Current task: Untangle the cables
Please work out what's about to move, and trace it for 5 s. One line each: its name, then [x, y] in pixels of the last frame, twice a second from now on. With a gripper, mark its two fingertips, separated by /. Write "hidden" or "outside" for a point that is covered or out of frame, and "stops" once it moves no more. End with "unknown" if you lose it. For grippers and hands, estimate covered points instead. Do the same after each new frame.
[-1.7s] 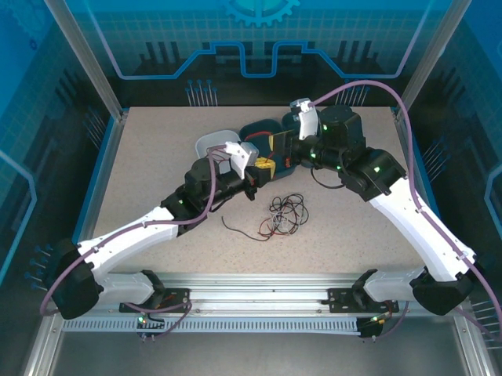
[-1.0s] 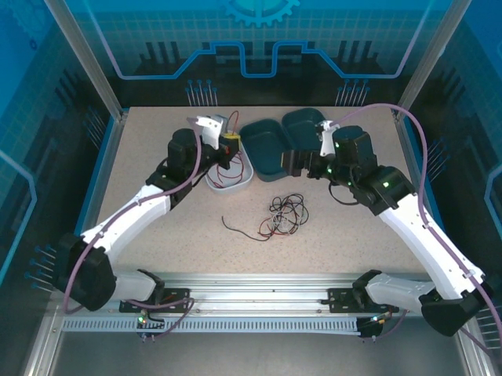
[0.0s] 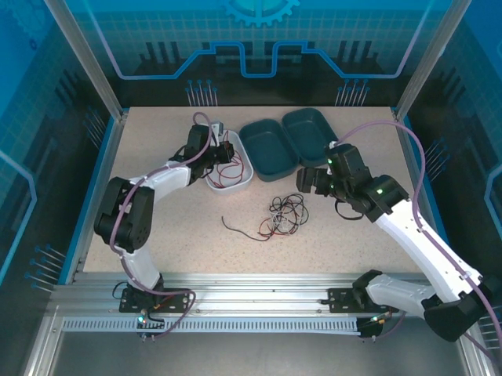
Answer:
red cable: [278, 224] [278, 224] [278, 224] [278, 224] [277, 224] [277, 224] [276, 224] [272, 220] [267, 214] [264, 207] [270, 193]
black cable: [289, 210] [289, 210] [289, 210] [289, 210] [289, 210] [289, 210] [288, 210] [285, 208] [281, 206] [279, 205] [291, 207]
black cable: [265, 223] [265, 223] [265, 223] [265, 223] [265, 223] [265, 224] [264, 224] [263, 222] [261, 220] [264, 221] [289, 229]
black cable: [287, 215] [287, 215] [287, 215] [287, 215] [287, 215] [286, 215] [285, 215] [282, 214] [278, 212] [275, 211] [280, 209]
white cable: [285, 218] [285, 218] [285, 218] [285, 218] [285, 218] [285, 218] [284, 218] [282, 216] [279, 213] [277, 210] [287, 208]
robot's left gripper: [231, 149]/[232, 149] [223, 156]/[233, 154] [215, 143]/[238, 137] [233, 182]/[257, 183] [246, 221]/[263, 224] [255, 230]/[265, 231] [260, 228]/[260, 228] [247, 210]/[247, 210] [252, 205]/[253, 206] [259, 206]/[259, 206] [255, 187]/[255, 187]
robot's right gripper: [304, 177]/[334, 179] [302, 182]/[333, 184] [300, 187]/[329, 188] [297, 193]/[325, 196] [289, 203]/[314, 207] [283, 208]/[307, 210] [284, 211]/[308, 212] [295, 210]/[320, 213] [286, 195]/[310, 198] [271, 207]/[294, 207] [286, 212]/[307, 215]

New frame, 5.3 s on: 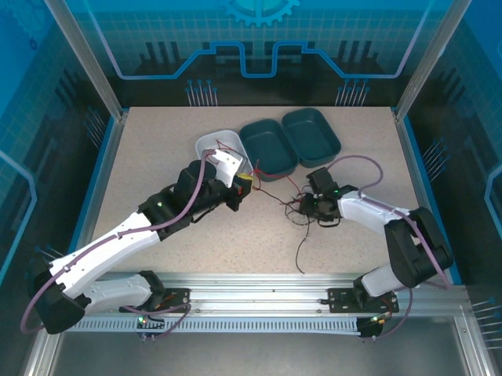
red cable: [275, 183] [256, 172] [257, 171] [256, 192] [253, 210] [243, 216] [238, 219] [237, 218] [238, 216] [238, 202] [231, 165]
black cable: [304, 206] [333, 207] [333, 207] [323, 212] [316, 217] [319, 214] [322, 204] [323, 204] stops
black cable: [301, 228] [314, 217] [312, 220] [310, 228] [309, 233] [313, 230] [316, 223] stops
black cable: [287, 204] [295, 200] [293, 205] [290, 220] [287, 231] [289, 228] [290, 223] [293, 219] stops
white cable: [299, 211] [324, 211] [322, 210] [318, 215] [314, 219] [317, 216] [320, 210] stops
robot's left gripper: [252, 179]/[252, 180] [237, 169]/[238, 169] [235, 170]/[236, 170] [244, 186]/[244, 186] [242, 206]/[243, 206] [227, 211]/[239, 212] [212, 214]/[229, 214] [216, 208]/[230, 210] [226, 209]/[226, 209] [227, 195]/[227, 195] [216, 155]/[217, 155]
robot's right gripper: [305, 210]/[315, 213] [337, 198]/[345, 203] [332, 196]/[345, 203] [317, 198]/[338, 207] [304, 223]/[319, 228] [313, 220]/[317, 221] [319, 207]/[324, 209] [324, 205]/[329, 207] [324, 204]/[331, 206] [328, 202]/[337, 205] [331, 199]/[341, 202]

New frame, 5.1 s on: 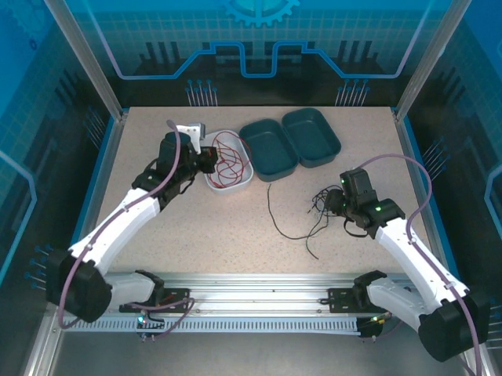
black cable: [325, 200] [325, 200] [325, 200] [325, 200] [324, 201] [323, 202] [316, 197] [306, 183] [307, 177] stops
black cable: [318, 222] [318, 222] [318, 222] [318, 222] [318, 222] [318, 222] [316, 213] [308, 197] [303, 193] [302, 198] [301, 203]
white cable: [321, 209] [321, 209] [321, 209] [321, 209] [321, 209] [321, 209] [316, 204] [308, 194] [306, 190] [306, 194] [305, 198]
robot's left gripper: [214, 150]/[215, 150] [213, 148]/[214, 148] [213, 154]/[220, 151] [201, 142]/[224, 136] [225, 170]/[250, 174] [225, 197]/[248, 199] [224, 195]/[246, 196] [228, 195]/[249, 197] [239, 192]/[258, 198] [261, 187]/[273, 200] [289, 177]/[301, 194]
robot's right gripper: [331, 199]/[342, 203] [331, 201]/[342, 205] [330, 202]/[341, 206] [332, 207]/[344, 211] [328, 208]/[340, 211] [322, 209]/[331, 211] [316, 201]/[316, 201] [318, 170]/[318, 170] [320, 154]/[320, 154] [317, 163]/[317, 163] [316, 169]/[316, 169]

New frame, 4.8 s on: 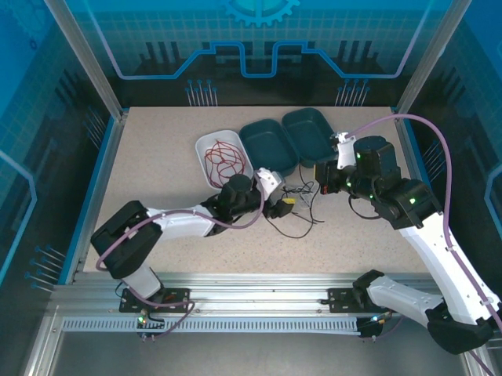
black cable: [308, 177] [309, 177] [315, 179] [354, 174] [335, 171] [316, 166] [297, 157] [278, 148] [271, 147] [269, 152] [268, 153]
black cable: [301, 202] [301, 204] [304, 208] [300, 208] [298, 211] stops
white cable: [304, 197] [305, 200] [309, 201] [299, 211] [298, 213] stops
robot's left gripper: [282, 182]/[294, 199] [293, 183]/[303, 198] [300, 187]/[305, 195] [296, 196]/[301, 202] [286, 191]/[299, 204] [243, 179]/[264, 195] [203, 187]/[230, 194] [197, 189]/[225, 195] stops
robot's right gripper: [316, 168]/[316, 168] [317, 169]/[317, 169] [325, 172]/[325, 172] [359, 163]/[359, 163] [346, 161]/[346, 161] [307, 143]/[307, 143] [278, 132]/[278, 132] [264, 124]/[264, 124] [261, 124]/[261, 124] [265, 139]/[265, 139] [267, 145]/[271, 144]

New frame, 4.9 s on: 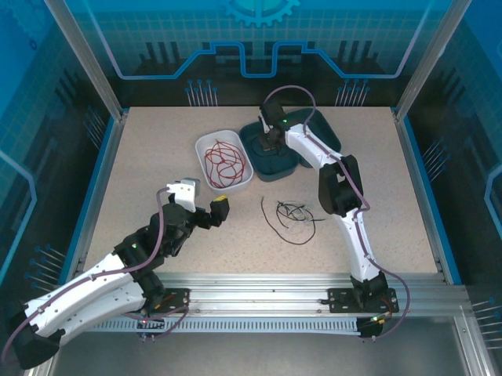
robot's left gripper: [196, 190]/[224, 196] [197, 191]/[225, 197] [206, 195]/[234, 202] [197, 190]/[224, 189] [196, 193]/[223, 190] [197, 194]/[223, 191] [199, 195]/[225, 192] [199, 195]/[225, 193] [201, 195]/[227, 193] [222, 197]/[246, 201] [279, 204]/[293, 217]
robot's right gripper: [267, 144]/[269, 144] [272, 137]/[283, 135] [292, 155]/[305, 153] [267, 154]/[277, 151] [249, 150]/[257, 147] [261, 151]/[261, 151] [273, 158]/[273, 158] [269, 158]/[275, 157] [267, 140]/[278, 137] [298, 174]/[315, 172] [327, 195]/[357, 201]

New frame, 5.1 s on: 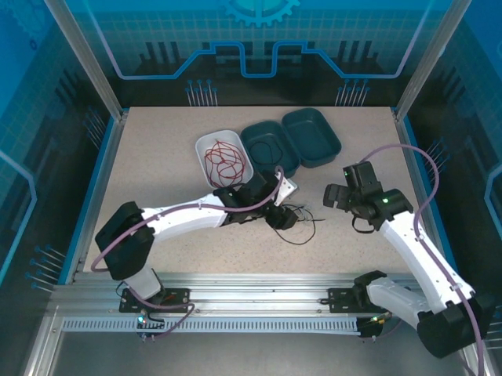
black cable: [295, 214] [295, 214] [296, 209] [300, 201] [303, 180] [300, 145] [296, 109] [291, 96] [303, 89] [293, 100] [282, 122]
black cable: [289, 223] [289, 223] [288, 220] [288, 216] [291, 211] [296, 209] [301, 207] stops
white cable: [297, 216] [297, 216] [301, 215] [307, 216] [312, 217] stops
robot's left gripper: [281, 205]/[294, 218] [292, 210]/[297, 215] [298, 204]/[298, 204] [301, 190]/[301, 191] [296, 179]/[296, 179] [285, 159]/[285, 159] [279, 100]/[280, 101] [282, 90]/[282, 90] [284, 75]/[284, 76] [288, 86]/[289, 86] [286, 89]/[287, 89]
robot's right gripper: [332, 196]/[362, 203] [342, 197]/[371, 207] [330, 199]/[356, 207] [306, 205]/[329, 210] [309, 208]/[334, 214] [312, 210]/[337, 218] [311, 206]/[336, 211] [309, 206]/[334, 208] [312, 205]/[338, 208] [315, 206]/[342, 209] [315, 206]/[342, 209]

